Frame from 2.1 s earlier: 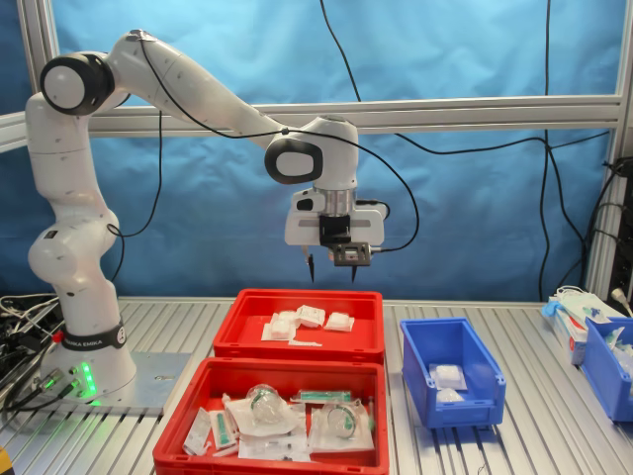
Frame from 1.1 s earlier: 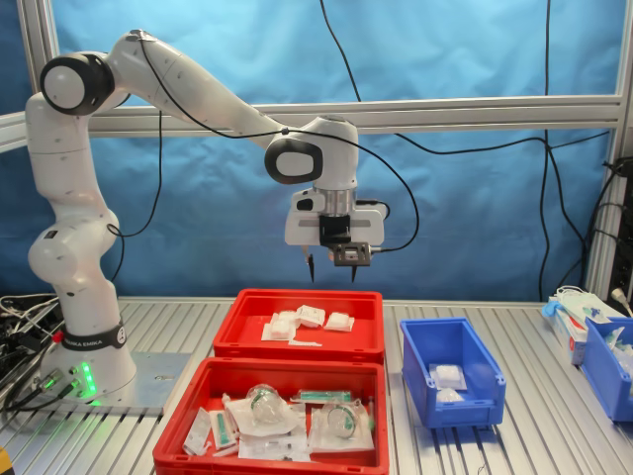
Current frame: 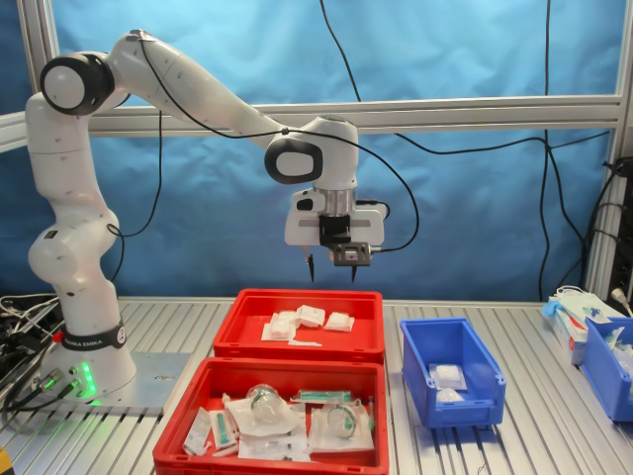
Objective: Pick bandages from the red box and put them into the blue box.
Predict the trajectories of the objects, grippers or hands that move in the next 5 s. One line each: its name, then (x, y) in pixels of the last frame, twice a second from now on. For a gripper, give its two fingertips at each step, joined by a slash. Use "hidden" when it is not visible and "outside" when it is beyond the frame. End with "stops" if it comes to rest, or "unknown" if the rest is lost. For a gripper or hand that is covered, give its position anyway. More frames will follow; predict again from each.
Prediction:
gripper: (315, 274)/(352, 274) (315, 274)/(352, 274) (315, 274)/(352, 274) (315, 276)/(352, 276) (316, 282)/(352, 280) (311, 284)/(345, 284) (307, 287)/(339, 287) (298, 293)/(329, 293) (288, 295)/(318, 295) (276, 302)/(307, 303) (272, 302)/(302, 303)

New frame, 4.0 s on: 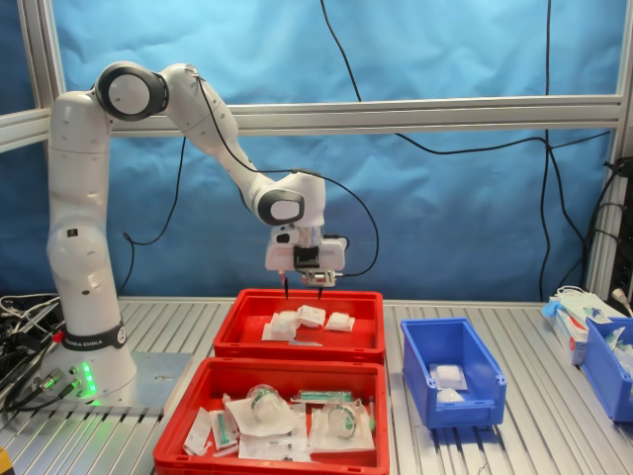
gripper: (288, 295)/(318, 295) (276, 302)/(307, 303) (272, 302)/(302, 303) (271, 308)/(301, 309) (271, 314)/(301, 316) (270, 321)/(299, 323) (269, 322)/(298, 324) (269, 322)/(298, 324) (274, 323)/(293, 324) (280, 323)/(288, 323) (283, 323)/(285, 323)

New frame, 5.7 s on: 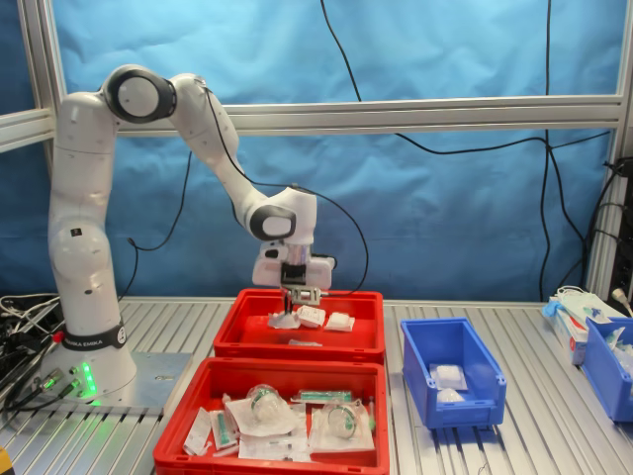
white wrapped bandage: (284, 320) (301, 299) (322, 286) (353, 287) (384, 289) (414, 290) (423, 290) (431, 290) (447, 357) (457, 388) (459, 390)
gripper: (288, 310)/(290, 310) (303, 286)/(305, 286) (325, 276)/(327, 276) (359, 261)/(361, 261) (390, 268)/(392, 267) (416, 279)/(419, 279) (427, 283)/(429, 283) (431, 277)/(434, 276) (427, 276)/(440, 274) (419, 278)/(445, 275) (397, 280)/(434, 276)

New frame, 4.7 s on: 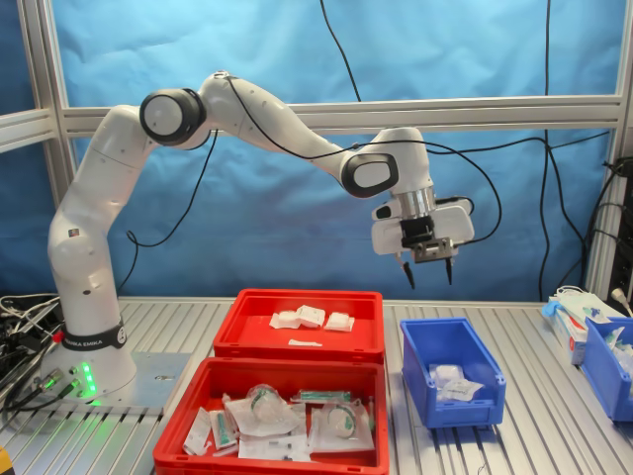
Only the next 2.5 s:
gripper: (413, 280)/(445, 276) (386, 278)/(423, 274) (360, 269)/(397, 265) (330, 262)/(367, 259) (312, 252)/(348, 251) (309, 250)/(345, 249)

